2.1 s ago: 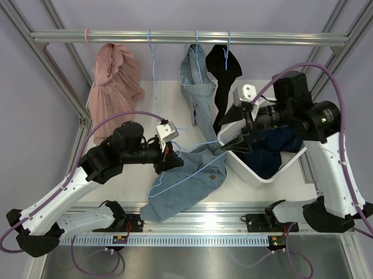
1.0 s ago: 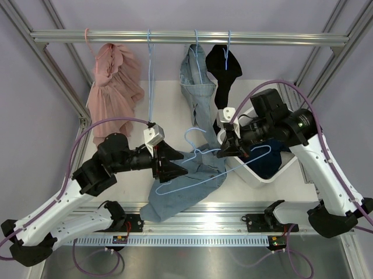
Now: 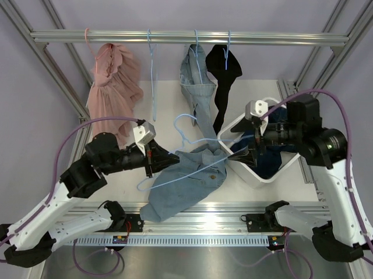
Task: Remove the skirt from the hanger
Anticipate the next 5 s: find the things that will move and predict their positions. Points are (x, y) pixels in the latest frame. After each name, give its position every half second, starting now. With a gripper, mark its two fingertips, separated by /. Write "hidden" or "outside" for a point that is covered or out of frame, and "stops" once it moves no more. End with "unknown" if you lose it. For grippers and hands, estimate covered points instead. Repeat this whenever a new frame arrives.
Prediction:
light blue wire hanger: (193, 156) (137, 116) (121, 104) (124, 85) (131, 71) (132, 77) (134, 78) stops
robot's left gripper: (179, 159)/(180, 159) (117, 124)/(117, 124) (115, 110)/(116, 110) (124, 79)/(124, 79) (128, 70)/(128, 70) (132, 81)/(136, 81) (109, 99)/(134, 102) (153, 152)/(168, 166) (192, 163)/(205, 181) (213, 152)/(221, 166) (215, 162)/(215, 162)
robot's right gripper: (228, 156)/(231, 131) (238, 136)/(251, 117) (237, 143)/(249, 128) (239, 145)/(251, 129) (240, 146)/(251, 130) (240, 149)/(250, 131) (240, 161)/(247, 140) (242, 167)/(246, 145) (243, 165)/(245, 142) (243, 167)/(245, 143) (238, 172)/(237, 149)

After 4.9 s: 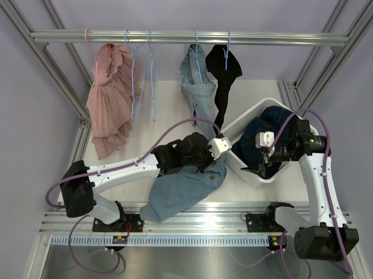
blue denim skirt with buttons: (186, 182) (198, 178) (205, 169) (228, 139) (262, 119) (260, 137) (255, 146) stops
light blue denim skirt: (198, 98) (197, 98) (196, 99) (196, 99) (196, 99) (196, 99) (196, 99) (196, 99) (194, 100) (190, 103) (178, 107)
light blue wire hanger: (196, 73) (196, 73) (196, 73) (196, 73) (196, 73) (196, 73) (196, 73) (196, 73) (195, 70) (193, 66) (183, 67)
robot's left gripper: (215, 162)/(216, 162) (218, 147)/(218, 148) (230, 123)/(230, 124) (234, 100)/(234, 101) (197, 82)/(218, 98) (170, 75)/(191, 81) (186, 70)/(202, 72) (189, 64)/(200, 66) (197, 65)/(197, 65) (192, 61)/(192, 61) (181, 56)/(181, 56)
robot's right gripper: (241, 168)/(241, 145) (223, 173)/(219, 151) (211, 156)/(209, 144) (239, 119)/(239, 119) (293, 79)/(293, 79) (257, 145)/(257, 145) (258, 151)/(273, 138) (257, 144)/(274, 132) (254, 145)/(271, 133) (254, 140)/(271, 130) (252, 140)/(268, 128)

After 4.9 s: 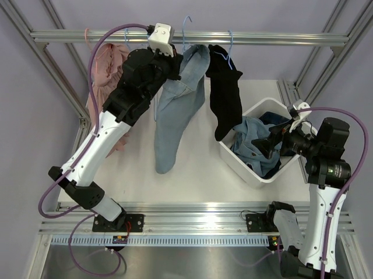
light blue denim skirt: (179, 105) (171, 126) (164, 144) (162, 151) (176, 142) (183, 144) (184, 159) (184, 162) stops
light blue wire hanger: (184, 64) (177, 89) (171, 111) (169, 121) (169, 130) (169, 121) (164, 107) (156, 99) (185, 141) (201, 158) (207, 161)
robot's left gripper: (181, 55)/(181, 55) (173, 81)/(173, 81) (165, 104)/(166, 104) (160, 115)/(161, 115) (157, 131)/(157, 131) (158, 138)/(158, 138) (166, 112)/(167, 112) (146, 115)/(146, 115) (173, 147)/(173, 147) (196, 161)/(196, 161) (191, 156)/(195, 166)
robot's right gripper: (253, 140)/(269, 129) (247, 127)/(260, 113) (202, 111)/(213, 95) (200, 104)/(201, 104) (211, 90)/(211, 90) (217, 88)/(217, 88) (202, 125)/(202, 125) (204, 137)/(210, 119) (227, 158)/(224, 129) (213, 152)/(211, 136) (213, 151)/(213, 151)

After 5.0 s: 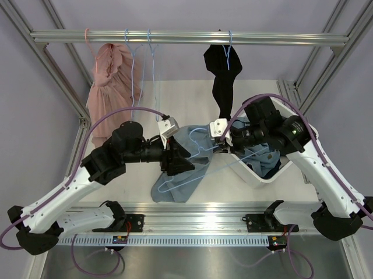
light blue wire hanger: (207, 161) (209, 160) (201, 151) (177, 137) (167, 113) (178, 75) (178, 72) (178, 75) (180, 77) stops
robot's left gripper: (191, 156)/(195, 166) (189, 155)/(193, 165) (191, 157)/(191, 157) (161, 150)/(161, 150) (166, 120)/(166, 120) (174, 80)/(174, 80) (175, 77)/(175, 77) (175, 84)/(177, 84) (163, 89)/(184, 96) (149, 128)/(165, 145) (160, 155)/(175, 167)
robot's right gripper: (214, 151)/(214, 151) (215, 151)/(215, 151) (215, 158)/(214, 141) (237, 139)/(249, 117) (242, 140)/(256, 127) (242, 140)/(255, 127) (242, 141)/(255, 127) (242, 141)/(255, 127) (241, 152)/(250, 134) (240, 160)/(246, 141) (239, 160)/(246, 140)

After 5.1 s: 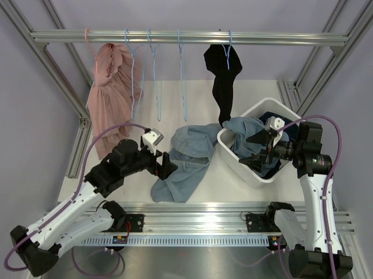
blue denim skirt with buttons: (257, 144) (257, 144) (257, 144) (257, 144) (257, 144) (257, 144) (257, 144) (257, 144) (254, 146) (246, 151) (243, 153)
light blue denim skirt: (186, 162) (186, 162) (186, 162) (187, 163) (189, 160) (193, 147) (215, 130) (272, 110) (274, 129) (260, 138) (260, 136)
white plastic bin: (266, 142) (266, 142) (266, 142) (266, 142) (266, 142) (266, 142) (266, 142) (266, 142) (264, 144) (257, 147) (253, 149)
robot's left gripper: (163, 154)/(178, 166) (174, 148)/(190, 159) (181, 148)/(194, 152) (192, 153)/(192, 153) (193, 147)/(194, 147) (213, 118)/(213, 119) (215, 98)/(224, 110) (175, 104)/(195, 122) (166, 128)/(184, 144) (168, 133)/(186, 148) (170, 140)/(188, 154)
robot's right gripper: (239, 160)/(246, 140) (239, 159)/(246, 140) (239, 160)/(246, 141) (239, 164)/(244, 144) (225, 167)/(223, 145) (194, 156)/(193, 135) (214, 127)/(214, 125) (275, 102)/(277, 101) (282, 129)/(283, 129) (255, 143)/(256, 142) (257, 145)/(268, 140)

